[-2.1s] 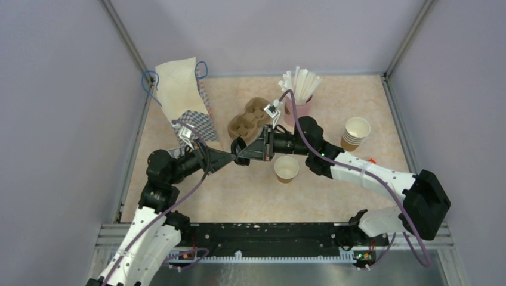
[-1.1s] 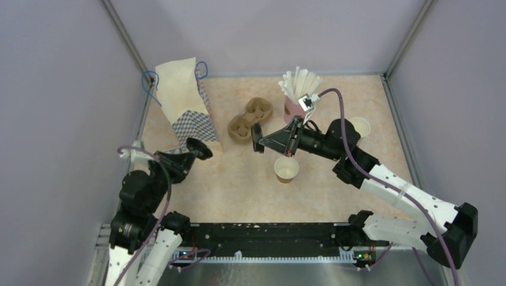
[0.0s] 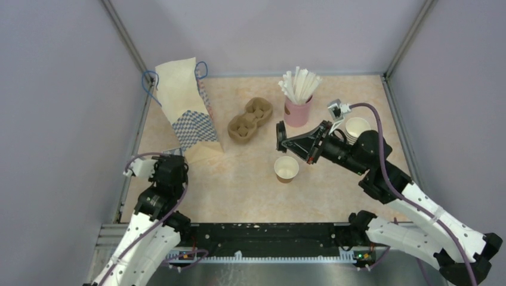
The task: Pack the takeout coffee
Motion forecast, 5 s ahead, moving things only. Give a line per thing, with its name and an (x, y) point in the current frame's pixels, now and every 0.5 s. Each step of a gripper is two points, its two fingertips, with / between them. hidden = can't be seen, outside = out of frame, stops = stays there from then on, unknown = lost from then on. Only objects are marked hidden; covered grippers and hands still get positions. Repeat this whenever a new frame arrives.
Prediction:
black coffee lid: (281, 137) (286, 135) (277, 144) (269, 153) (270, 157) (273, 150) (274, 151) (275, 158) (275, 165) (276, 160) (278, 151)
robot's left gripper: (171, 160)/(173, 156) (166, 173)/(168, 163) (166, 165)/(175, 145) (212, 145)/(225, 143) (242, 142)/(249, 157) (263, 145)/(268, 160) (273, 149)/(281, 165) (243, 145)/(255, 166) (259, 153)/(268, 176) (255, 149)/(267, 170) (251, 143)/(262, 163)
robot's right gripper: (283, 140)/(283, 140) (288, 140)/(288, 139) (278, 145)/(278, 145) (272, 151)/(272, 151) (276, 156)/(276, 156) (277, 149)/(277, 149) (278, 141)/(278, 141) (281, 157)/(280, 157) (283, 162)/(283, 161) (284, 159)/(284, 158) (287, 149)/(286, 149)

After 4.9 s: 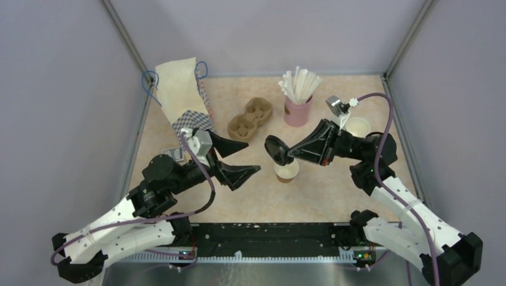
black coffee lid: (278, 150) (278, 153) (281, 165) (282, 175) (283, 180) (286, 187) (284, 225) (285, 227) (284, 227) stops
robot's left gripper: (250, 145)/(261, 165) (266, 142)/(278, 168) (273, 153)/(276, 183) (284, 155)/(283, 185) (284, 175)/(281, 188) (284, 173)/(284, 180) (275, 155)/(280, 161) (250, 147)/(270, 158) (222, 138)/(246, 143) (212, 137)/(236, 141) (210, 137)/(234, 140)
robot's right gripper: (287, 150)/(287, 150) (284, 148)/(284, 148) (289, 161)/(289, 161) (290, 175)/(290, 175) (290, 176)/(290, 176) (290, 167)/(287, 166) (297, 139)/(300, 135) (283, 188)/(290, 184) (276, 232)/(282, 225) (269, 233)/(274, 228) (271, 230)/(274, 227)

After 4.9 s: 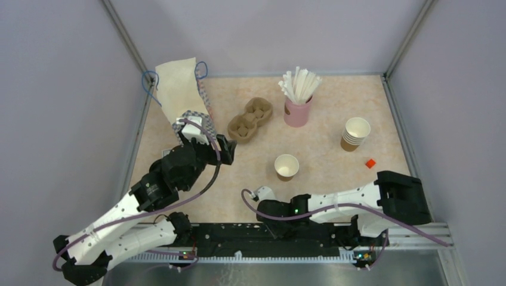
black coffee lid: (281, 227) (278, 219) (266, 184) (269, 200) (269, 201) (270, 202) (276, 177) (259, 180) (250, 174) stops
robot's left gripper: (211, 137)/(235, 141) (207, 136)/(231, 140) (246, 160)/(252, 190) (271, 178)/(263, 205) (273, 191)/(266, 207) (272, 198)/(269, 204) (275, 175)/(276, 180) (271, 147)/(274, 150) (248, 150)/(260, 154) (240, 169)/(249, 172) (239, 170)/(245, 172)
robot's right gripper: (270, 231)/(274, 227) (269, 219)/(269, 219) (268, 185)/(268, 185) (273, 200)/(273, 200) (273, 202)/(273, 201) (274, 201)/(274, 200) (297, 167)/(304, 159) (287, 166)/(297, 163) (283, 168)/(293, 166) (286, 169)/(296, 166) (289, 169)/(298, 165)

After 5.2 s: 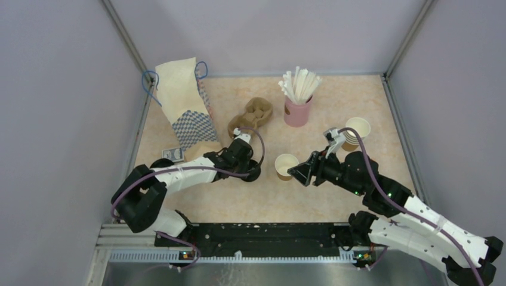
black coffee lid: (249, 171) (248, 171) (247, 171) (248, 174) (260, 164) (277, 162) (284, 167) (283, 165) (281, 162) (279, 161) (271, 163)
robot's left gripper: (239, 171)/(245, 172) (239, 169)/(247, 171) (232, 166)/(240, 167) (236, 173)/(240, 174) (249, 164)/(249, 164) (270, 153)/(270, 153) (278, 158)/(278, 158) (278, 152)/(278, 152) stops
robot's right gripper: (289, 169)/(298, 165) (288, 170)/(297, 166) (287, 170)/(297, 166) (288, 170)/(298, 166) (284, 168)/(294, 162) (302, 170)/(311, 144) (300, 185)/(312, 154) (290, 183)/(303, 153) (282, 176)/(296, 146) (287, 158)/(293, 147) (278, 161)/(284, 150)

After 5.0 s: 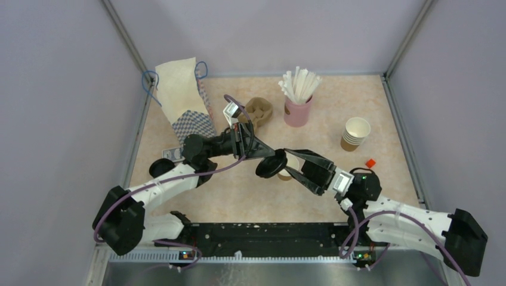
black coffee lid: (271, 164) (274, 162) (281, 160) (285, 162) (288, 163) stops
robot's left gripper: (276, 151)/(276, 151) (276, 151)/(276, 151) (272, 139)/(270, 143) (264, 132)/(273, 138) (258, 145)/(269, 151) (260, 153)/(269, 158) (268, 156)/(276, 161) (271, 160)/(278, 164) (273, 160)/(279, 164) (276, 161)/(281, 164) (278, 160)/(284, 163)
robot's right gripper: (278, 161)/(284, 149) (280, 157)/(283, 151) (291, 157)/(294, 152) (299, 160)/(302, 158) (297, 160)/(300, 159) (294, 156)/(297, 156) (295, 161)/(298, 161) (296, 163)/(299, 163) (295, 162)/(303, 162) (295, 160)/(305, 160) (295, 163)/(307, 162)

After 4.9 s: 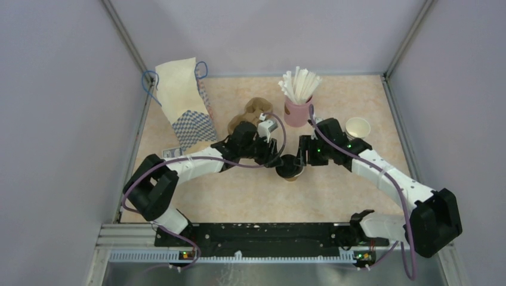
black coffee lid: (289, 166) (288, 165) (288, 164) (286, 165) (287, 165) (287, 165) (288, 163) (289, 161) (289, 160) (291, 157) (294, 154)
robot's right gripper: (295, 162)/(307, 162) (294, 163)/(304, 163) (293, 162)/(300, 162) (292, 163)/(298, 163) (292, 164)/(301, 164) (295, 164)/(300, 164) (293, 162)/(302, 162) (294, 155)/(301, 155) (294, 154)/(302, 154) (296, 152)/(299, 152) (297, 149)/(300, 149)

